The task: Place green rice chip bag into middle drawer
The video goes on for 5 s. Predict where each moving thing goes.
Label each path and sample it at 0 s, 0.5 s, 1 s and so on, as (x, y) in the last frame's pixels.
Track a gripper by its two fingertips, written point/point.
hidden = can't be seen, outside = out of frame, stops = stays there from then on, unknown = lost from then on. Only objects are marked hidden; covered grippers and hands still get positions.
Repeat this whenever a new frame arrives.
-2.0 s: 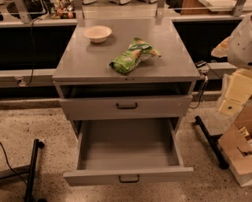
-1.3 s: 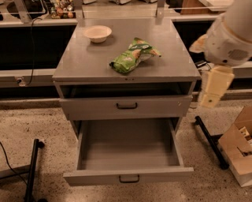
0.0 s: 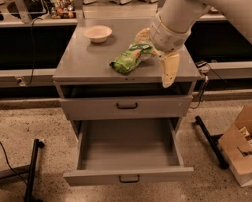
green rice chip bag: (134, 56) (134, 56) (134, 56) (134, 56) (134, 56) (134, 56) (134, 58) (135, 58) (133, 56) (139, 53) (150, 52)
robot gripper: (135, 39)/(166, 87) (135, 36)/(168, 78) (135, 33)/(169, 69) (133, 32)/(169, 64) (129, 34)/(163, 66) (128, 41)/(157, 69) (130, 49)/(147, 66) (133, 52)/(143, 63) (132, 51)/(139, 58) (137, 46)/(144, 53) (148, 43)/(157, 49)

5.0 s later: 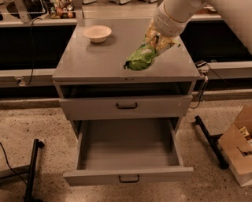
green rice chip bag: (150, 52) (150, 55) (160, 65) (160, 82) (161, 99) (155, 122) (152, 130) (149, 135) (152, 144) (151, 143) (149, 140)
robot gripper: (148, 43)/(157, 49) (148, 46)/(157, 54) (159, 55)/(166, 64) (160, 73)/(167, 81) (161, 92)/(167, 99) (156, 116)/(161, 123) (154, 123)/(157, 131) (150, 127)/(153, 134) (152, 139)/(155, 145) (151, 139)/(154, 145) (148, 135)/(151, 141)

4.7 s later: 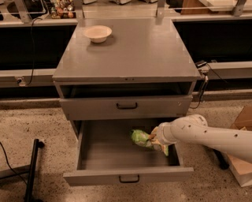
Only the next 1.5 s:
green rice chip bag: (149, 141) (149, 139) (149, 143) (151, 151)
robot gripper: (150, 137)/(152, 143) (148, 134)/(151, 140) (149, 127)/(150, 144) (152, 118)/(151, 152)

